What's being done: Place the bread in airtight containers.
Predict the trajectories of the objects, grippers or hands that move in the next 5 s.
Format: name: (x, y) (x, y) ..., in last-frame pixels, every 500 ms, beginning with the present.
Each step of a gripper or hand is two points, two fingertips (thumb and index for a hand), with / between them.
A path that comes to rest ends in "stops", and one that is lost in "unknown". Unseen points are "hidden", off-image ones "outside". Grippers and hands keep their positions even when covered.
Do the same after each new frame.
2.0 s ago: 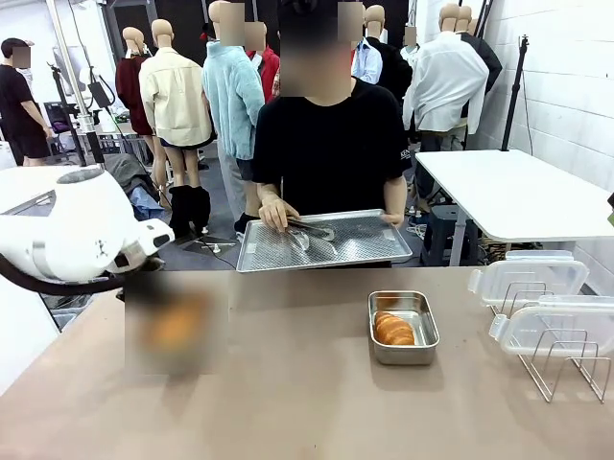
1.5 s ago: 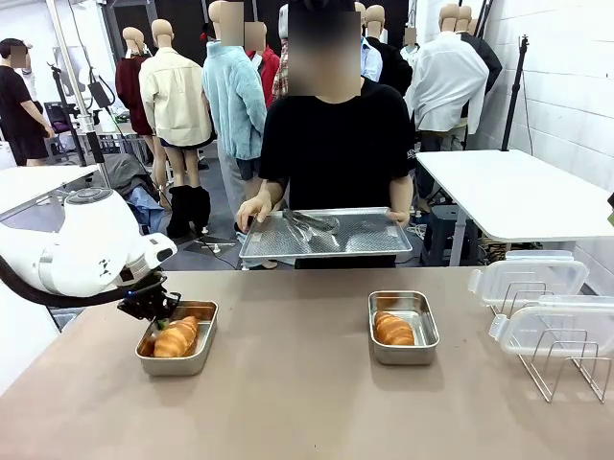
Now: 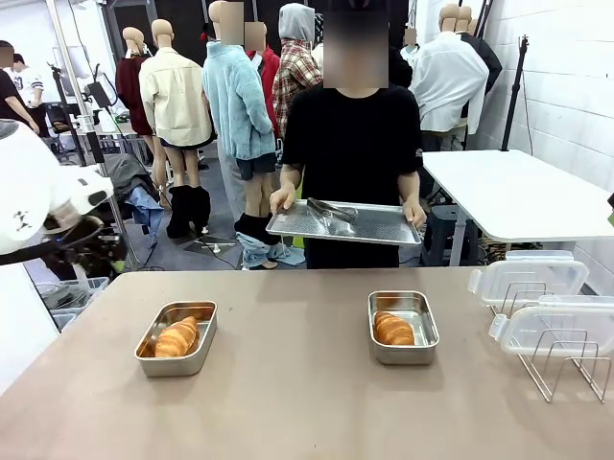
perforated metal tray: (344, 222) (361, 215) (405, 196) (448, 182) (473, 178) (488, 185) (504, 192) (516, 197) stops
metal tongs: (330, 212) (336, 210) (389, 194) (441, 178) (468, 175) (483, 183) (498, 191) (510, 197) stops
hand on the left: (286, 207)/(274, 213) (296, 210)/(287, 219) (361, 199)/(361, 211) (429, 191)/(432, 202) (467, 183)/(465, 193) (483, 188)/(481, 198) (499, 193)/(497, 203) (498, 201)/(496, 212) (431, 227)/(427, 235) (364, 252)/(358, 258) (304, 261)/(300, 268)
hand on the right: (409, 218)/(417, 228) (405, 202)/(414, 206) (416, 177)/(426, 180) (435, 163)/(446, 165) (449, 162)/(458, 163) (456, 167)/(465, 167) (463, 172)/(472, 170) (463, 179)/(472, 178) (438, 200)/(444, 202) (413, 220)/(416, 225) (402, 238)/(406, 244)
robot's left gripper: (123, 268)/(93, 268) (85, 279)/(53, 281) stops

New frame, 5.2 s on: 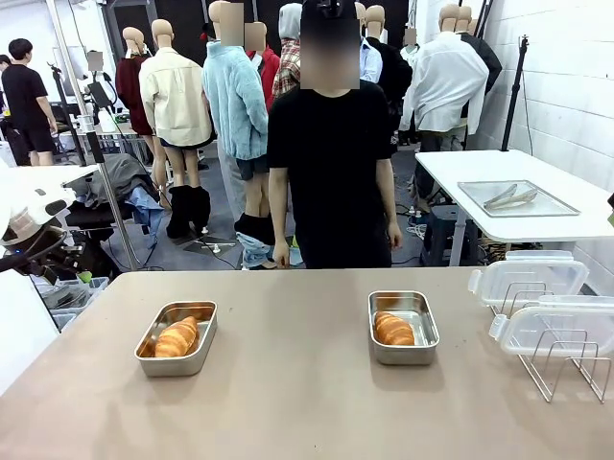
hand on the left: (287, 263)/(283, 269) (295, 267)/(289, 275) (287, 270)/(281, 278) (274, 275)/(269, 283) (271, 277)/(266, 286) (280, 276)/(275, 285) (291, 275)/(286, 284) stops
hand on the right: (392, 243)/(396, 249) (403, 261)/(407, 268) (398, 268)/(403, 275) (393, 268)/(399, 275) (393, 269)/(399, 276) (397, 271)/(401, 278) (404, 272)/(409, 280) stops
robot's right gripper: outside outside outside outside outside outside/(612, 225) (592, 239)/(588, 270) (581, 287)/(600, 318) (565, 288)/(574, 319) (556, 297)/(560, 327) (553, 305)/(555, 325)

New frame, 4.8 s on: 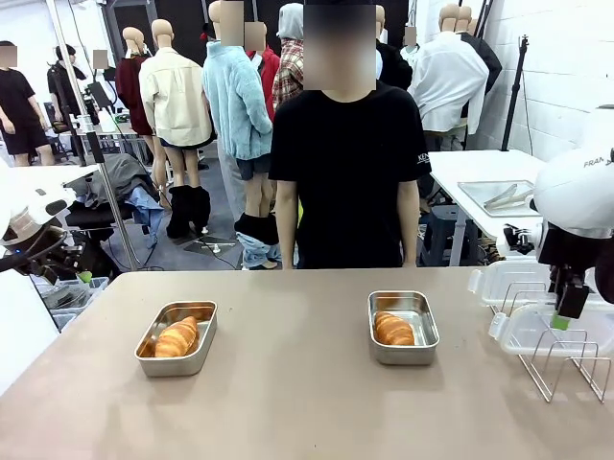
clear plastic lid: (559, 329) (558, 324) (557, 320) (558, 299) (560, 275) (562, 250) (520, 191) (478, 178) (468, 180) stops
hand on the right: (403, 271)/(408, 279) (402, 271)/(407, 278) (402, 270)/(407, 278) (403, 270)/(408, 278) (404, 270)/(409, 277) (406, 269)/(410, 277) (406, 269)/(411, 276) (405, 247)/(418, 252) (411, 204)/(439, 202) (436, 187)/(464, 182) (435, 187)/(464, 181)
robot's right gripper: (553, 301)/(556, 327) (552, 311)/(553, 321) (550, 311)/(551, 313) (550, 309)/(550, 312) (550, 308)/(551, 311) (559, 251)/(559, 253) (508, 172)/(506, 173) (462, 170)/(459, 171) stops

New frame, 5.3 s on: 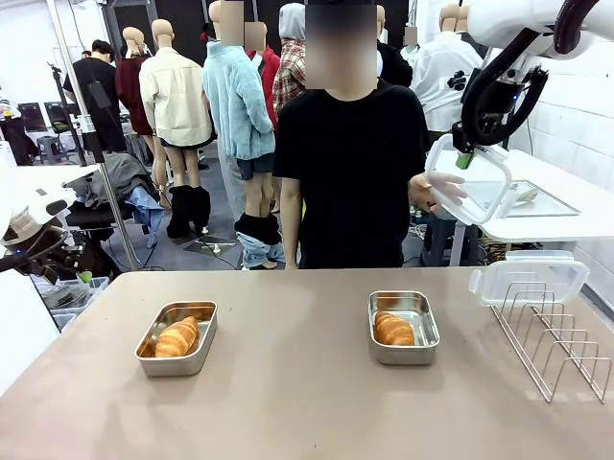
clear plastic lid: (469, 179) (465, 182) (419, 182) (370, 182) (344, 186) (334, 194) (327, 202) (335, 209) (353, 230) (377, 267) (390, 293)
hand on the left: (296, 272)/(292, 281) (296, 272)/(291, 281) (295, 273)/(290, 281) (291, 274)/(287, 282) (283, 275)/(279, 284) (275, 277)/(270, 286) (273, 271)/(269, 280) (300, 231)/(297, 241) (327, 224)/(322, 234) (349, 259)/(338, 272) (362, 285)/(347, 302)
hand on the right: (435, 187)/(463, 181) (432, 184)/(460, 177) (414, 179)/(418, 182) (389, 176)/(375, 184) (368, 180)/(351, 185) (358, 186)/(341, 192) (351, 193)/(335, 200) (360, 200)/(343, 211) (378, 221)/(372, 234) (401, 255)/(414, 271) (411, 281)/(434, 296)
robot's right gripper: (463, 167)/(461, 168) (508, 152)/(491, 157) (560, 171)/(546, 186) (564, 192)/(560, 211) (566, 181)/(562, 201) stops

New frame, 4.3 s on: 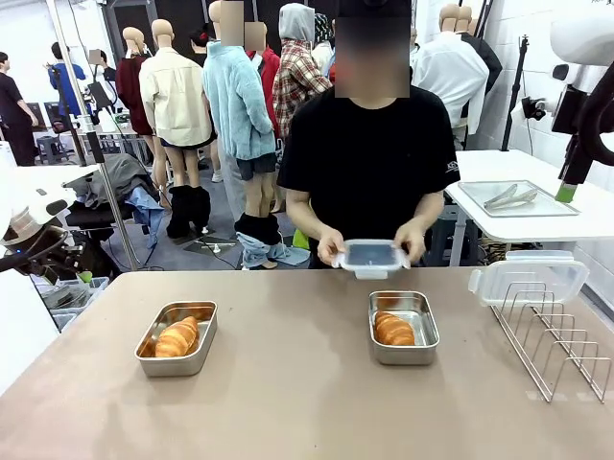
clear plastic lid: (371, 257) (384, 282) (398, 308) (403, 318) stops
hand on the left: (343, 249)/(334, 260) (357, 275)/(343, 290) (370, 300)/(352, 320) (378, 315)/(363, 338) (382, 321)/(374, 348) (389, 328)/(385, 357) (404, 333)/(397, 357) (419, 337)/(408, 358) (386, 267)/(378, 280) (308, 268)/(302, 277) (285, 278)/(279, 287)
hand on the right: (396, 245)/(407, 261) (407, 270)/(426, 286) (418, 296)/(445, 311) (420, 310)/(451, 328) (417, 316)/(448, 340) (413, 319)/(441, 344) (409, 310)/(419, 321) (404, 302)/(398, 298) (393, 259)/(395, 265) (403, 264)/(408, 272) (397, 273)/(402, 281)

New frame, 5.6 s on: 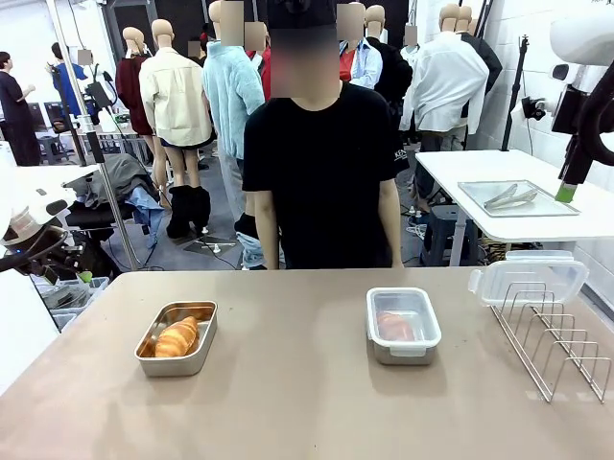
clear plastic lid: (531, 281) (531, 281) (531, 281) (531, 281) (530, 281) (530, 280) (529, 278) (529, 276) (529, 271) (518, 226) (509, 193)
hand on the left: (278, 282)/(272, 290) (291, 280)/(285, 288) (295, 278)/(289, 287) stops
hand on the right: (392, 272)/(397, 280) (398, 274)/(403, 282) (402, 274)/(407, 282) stops
robot's right gripper: (566, 182)/(562, 201) (543, 197)/(559, 216) (530, 232)/(550, 250) (521, 247)/(534, 266) (517, 262)/(528, 282) (517, 269)/(525, 283) (518, 273)/(520, 276) (518, 274)/(519, 275) (519, 272)/(519, 273) (522, 207)/(523, 208) (468, 178)/(467, 178)

